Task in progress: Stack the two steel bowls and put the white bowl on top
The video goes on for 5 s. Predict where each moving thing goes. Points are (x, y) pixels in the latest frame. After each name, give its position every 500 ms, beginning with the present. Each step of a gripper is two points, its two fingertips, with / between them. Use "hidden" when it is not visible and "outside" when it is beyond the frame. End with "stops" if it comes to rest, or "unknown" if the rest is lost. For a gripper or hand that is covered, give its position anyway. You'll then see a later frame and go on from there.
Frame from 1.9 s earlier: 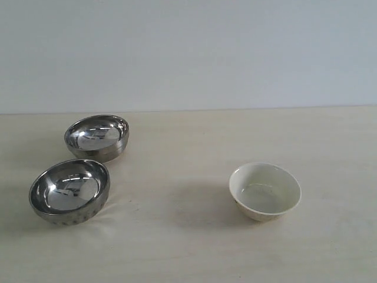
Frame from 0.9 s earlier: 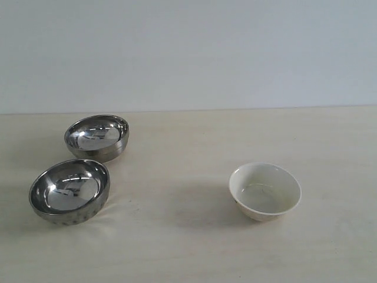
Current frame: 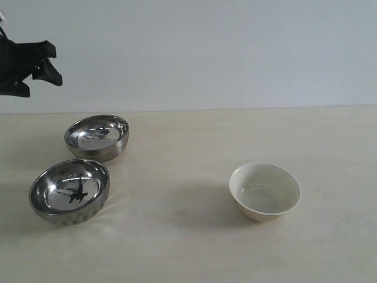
smooth steel bowl: (97, 138) (97, 138) (97, 138) (97, 138) (97, 139) (96, 120) (87, 114) (99, 136) (128, 174) (156, 211) (168, 226)
robot's left gripper: (30, 93)/(61, 82) (54, 131)/(81, 122) (55, 146)/(82, 139) (69, 139)/(77, 137) (72, 141)/(75, 140) (74, 124)/(76, 123) (57, 98)/(60, 98) (108, 151)/(111, 151) (141, 198)/(144, 198) (141, 215)/(143, 215) (132, 218)/(153, 216)

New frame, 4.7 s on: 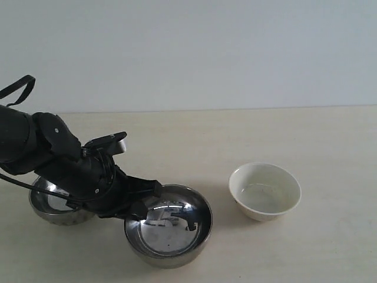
dimpled steel bowl: (70, 192) (70, 192) (70, 192) (70, 192) (70, 192) (70, 192) (70, 192) (65, 193) (111, 156) (145, 193) (152, 200)
robot's left gripper: (139, 216)/(146, 215) (133, 213)/(154, 211) (131, 166)/(152, 162) (66, 125)/(89, 122) (3, 163)/(29, 160) (20, 191)/(44, 188) (31, 206)/(47, 204) (35, 193)/(38, 192) (83, 156)/(85, 155) (119, 193)/(121, 192) (126, 190)/(128, 190)

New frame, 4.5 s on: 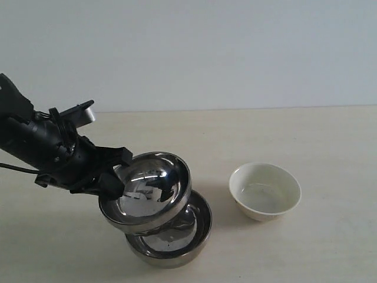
dimpled steel bowl: (145, 193) (152, 200) (160, 207) (166, 213) (168, 215) (167, 216) (168, 217) stops
robot's left gripper: (119, 193)/(121, 192) (126, 190)/(128, 190) (140, 189)/(142, 189) (139, 209)/(141, 209) (140, 207)/(144, 207) (131, 204)/(155, 202) (130, 184)/(151, 182) (139, 202)/(143, 201) (136, 179)/(142, 179) (83, 153)/(100, 151) (51, 180)/(70, 178)

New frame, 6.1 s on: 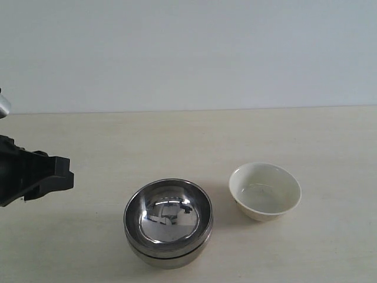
white ceramic bowl: (265, 192) (265, 192) (265, 192) (265, 192) (265, 192) (258, 191) (260, 167) (195, 178) (171, 199) (170, 207) (171, 211)
robot's left gripper: (54, 182)/(72, 180) (52, 198)/(71, 195) (53, 201)/(72, 198) (53, 197)/(71, 195) (56, 208)/(74, 205) (57, 212)/(75, 210) (57, 211)/(75, 209) (56, 211)/(75, 210) (56, 215)/(74, 213) stops
robot's right gripper: outside outside (328, 131)/(328, 131) (293, 176)/(321, 180) (272, 188)/(298, 191) (281, 193)/(282, 193) (287, 161)/(288, 161) (231, 165)/(231, 165) (202, 182)/(202, 182) (195, 200)/(195, 200) (184, 201)/(203, 200)

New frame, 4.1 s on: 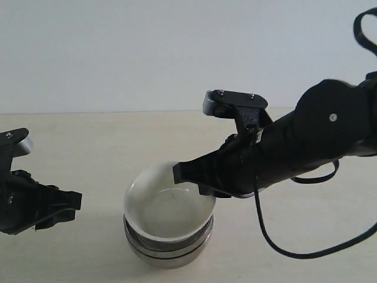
white ceramic bowl: (170, 203) (170, 208) (171, 212) (172, 217) stops
robot's left gripper: (56, 215)/(74, 213) (56, 215)/(74, 213) (55, 215)/(74, 213) (55, 215)/(74, 213) (52, 216)/(70, 214) (40, 194)/(59, 191) (9, 165)/(27, 163) outside/(5, 209) (0, 225)/(14, 226) outside outside
robot's right gripper: (201, 188)/(201, 188) (194, 201)/(194, 201) (180, 201)/(205, 199) (178, 189)/(205, 186) (207, 146)/(207, 146) (310, 143)/(310, 143) (374, 129)/(374, 129) (371, 134)/(371, 134) stops

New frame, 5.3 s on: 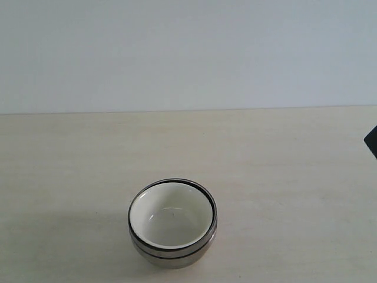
robot's right gripper: (371, 134)/(371, 134) (371, 134)/(371, 134) (371, 134)/(371, 134) outside outside outside outside outside stops

